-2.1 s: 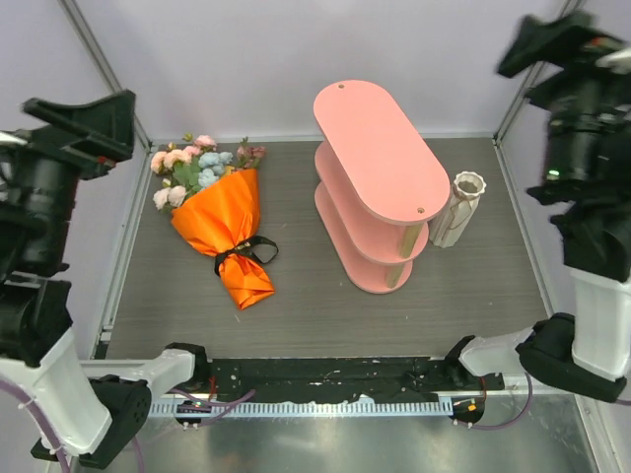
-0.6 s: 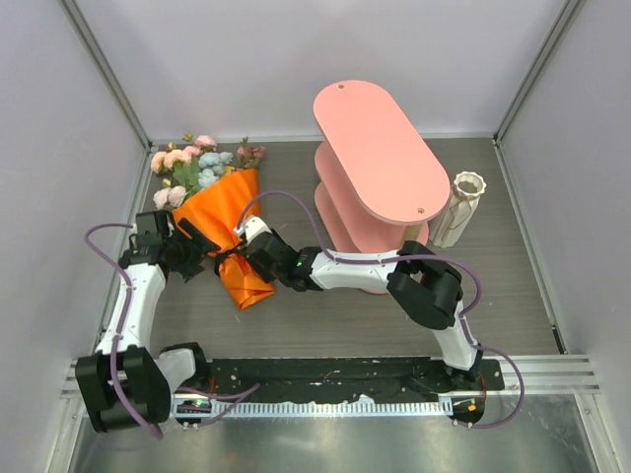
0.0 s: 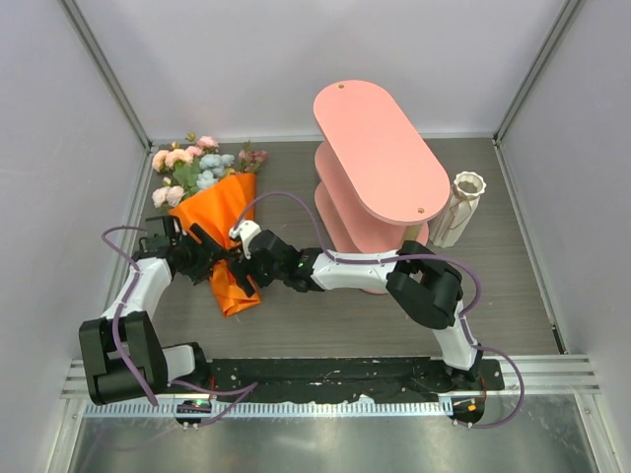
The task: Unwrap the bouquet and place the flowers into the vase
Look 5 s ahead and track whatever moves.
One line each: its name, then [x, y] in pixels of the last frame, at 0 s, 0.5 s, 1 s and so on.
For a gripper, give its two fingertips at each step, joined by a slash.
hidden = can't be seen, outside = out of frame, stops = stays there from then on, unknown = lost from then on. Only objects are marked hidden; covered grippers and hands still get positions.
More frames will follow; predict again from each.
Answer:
flower bouquet in orange paper: [214, 216] [221, 214] [223, 212] [225, 209] stops
black ribbon: [237, 259] [249, 254] [256, 252] [259, 252] [257, 253] [257, 253] [254, 255] stops
robot's left gripper: [213, 271]/[228, 252] [231, 270]/[242, 250] [218, 253]/[231, 237] [228, 277]/[236, 264] [228, 267]/[237, 254] [235, 257]/[236, 256] [234, 251]/[234, 251] [223, 240]/[223, 240] [229, 263]/[234, 258] [232, 267]/[239, 264] [230, 267]/[240, 264]
robot's right gripper: [239, 285]/[260, 264] [237, 300]/[258, 277] [252, 285]/[269, 268] [267, 275]/[268, 274] [268, 276]/[269, 275] [267, 276]/[268, 275] [268, 276]/[269, 275] [275, 270]/[276, 269] stops

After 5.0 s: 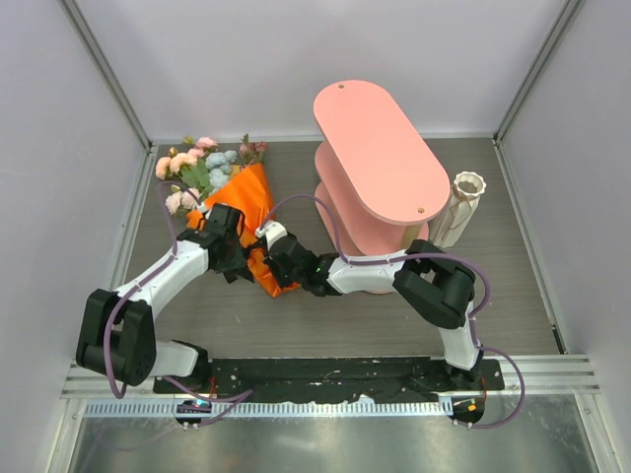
black ribbon: [250, 257] [250, 257] [250, 257] [253, 256] [257, 254] [260, 253] [263, 250] [267, 246] [265, 247] [257, 255] [247, 261]
robot's left gripper: [230, 267]/[240, 264] [231, 264]/[243, 261] [239, 260]/[239, 260] [225, 260]/[238, 255] [227, 266]/[232, 262] [223, 272]/[225, 269] [227, 276]/[228, 275] [231, 274]/[232, 273] [231, 274]/[232, 273] [231, 274]/[231, 273] [225, 273]/[228, 269]
robot's right gripper: [274, 272]/[275, 272] [274, 273]/[275, 272] [274, 273]/[275, 272] [282, 268]/[284, 266] [252, 274]/[267, 261] [234, 272]/[238, 269] [238, 278]/[245, 273] [236, 269]/[246, 262] [245, 264]/[245, 264] [233, 267]/[233, 267] [243, 263]/[243, 263]

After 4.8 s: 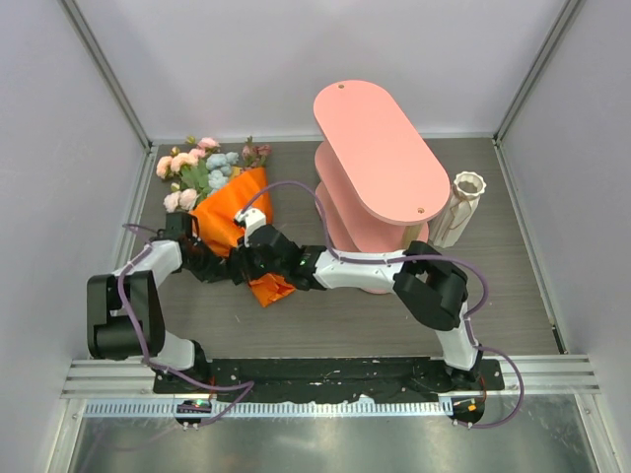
black ribbon: [248, 260] [244, 262] [241, 259] [239, 239] [240, 231] [245, 245] [250, 258] [252, 264] stops
robot's left gripper: [228, 276]/[230, 274] [223, 250]/[224, 249] [234, 246]/[234, 246] [233, 247]/[234, 247] [231, 247]/[232, 247] [195, 218]/[210, 204] [215, 222]/[227, 211] [226, 244]/[237, 233] [236, 259]/[243, 256] [228, 256]/[242, 256] [229, 249]/[243, 251]
robot's right gripper: [240, 265]/[240, 265] [243, 264]/[243, 264] [227, 257]/[227, 257] [218, 188]/[218, 188] [221, 172]/[221, 172] [199, 293]/[204, 284] [252, 247]/[262, 238] [263, 249]/[275, 239] [258, 259]/[271, 245] [255, 261]/[263, 249] [253, 251]/[258, 243]

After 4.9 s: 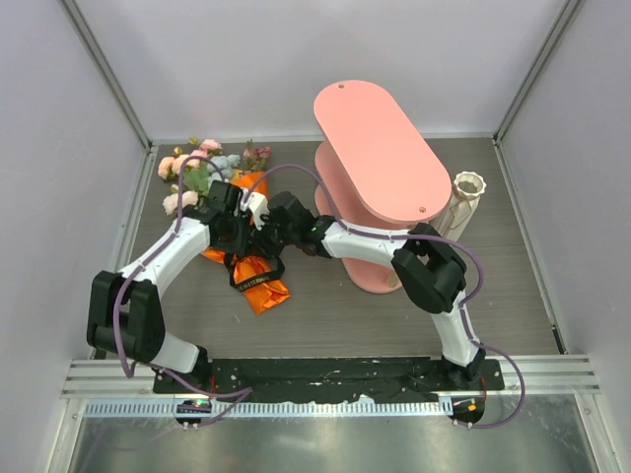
black ribbon: [252, 264] [252, 264] [249, 268] [247, 271] [244, 274] [240, 277] [237, 278] [234, 280] stops
robot's left gripper: [229, 250]/[243, 251] [238, 253]/[239, 253] [222, 260]/[222, 260] [218, 273]/[218, 273] [206, 272]/[206, 272] [173, 271]/[173, 271] [170, 261]/[189, 246] [219, 233]/[220, 232] [231, 235]/[233, 233] [235, 233]/[241, 226] [243, 236]/[245, 234]
robot's right gripper: [253, 252]/[258, 244] [258, 247]/[258, 247] [270, 241]/[270, 241] [263, 229]/[264, 228] [251, 265]/[259, 248] [251, 261]/[259, 247] [242, 252]/[247, 245] [244, 252]/[246, 250] [257, 274]/[258, 273] [258, 266]/[264, 256] [257, 265]/[260, 254]

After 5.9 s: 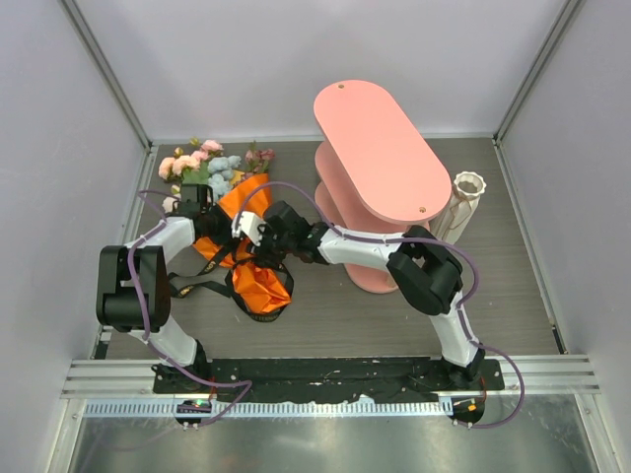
black ribbon: [234, 286] [234, 286] [234, 286] [233, 287] [231, 288] [229, 287] [247, 250] [279, 212] [380, 221] [459, 273] [449, 273]
robot's right gripper: [259, 257]/[263, 245] [252, 260]/[255, 248] [252, 263]/[255, 250] [249, 267]/[251, 254] [251, 256]/[251, 256] [263, 245]/[263, 245] [271, 204]/[271, 204] [311, 131]/[311, 131] [514, 124]/[514, 124] [461, 138]/[461, 138] [564, 163]/[564, 163]

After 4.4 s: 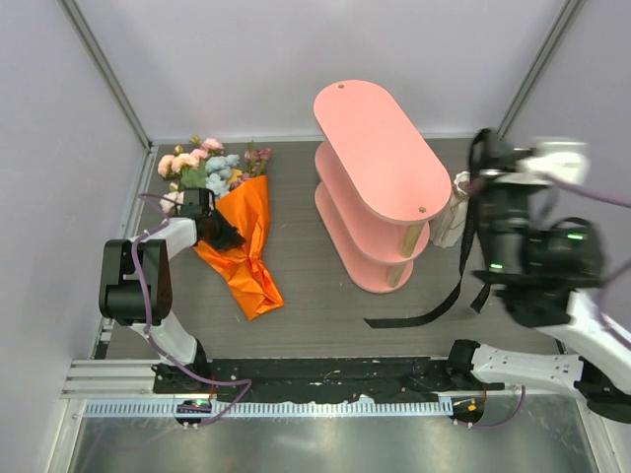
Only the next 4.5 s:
flower bouquet in orange paper: [224, 217] [224, 217] [224, 219] [225, 220] [226, 221] [229, 222] [232, 223] [235, 223] [238, 225] [241, 227]
black ribbon: [461, 266] [450, 276] [445, 274] [446, 281] [451, 282] stops
robot's left gripper: [240, 242]/[243, 239] [240, 242]/[243, 239] [242, 242]/[245, 238] [240, 233]/[251, 220] [218, 229]/[238, 210] [196, 267]/[216, 239] [219, 255]/[221, 251] [274, 213]/[275, 212] [286, 239]/[304, 232] [267, 244]/[288, 239]
robot's right gripper: [488, 129]/[488, 129] [551, 156]/[551, 156] [541, 214]/[541, 214] [481, 267]/[501, 295] [518, 162]/[548, 193] [284, 168]/[319, 140] [266, 267]/[283, 227] [282, 231]/[311, 202] [287, 225]/[319, 197] [283, 234]/[313, 207]

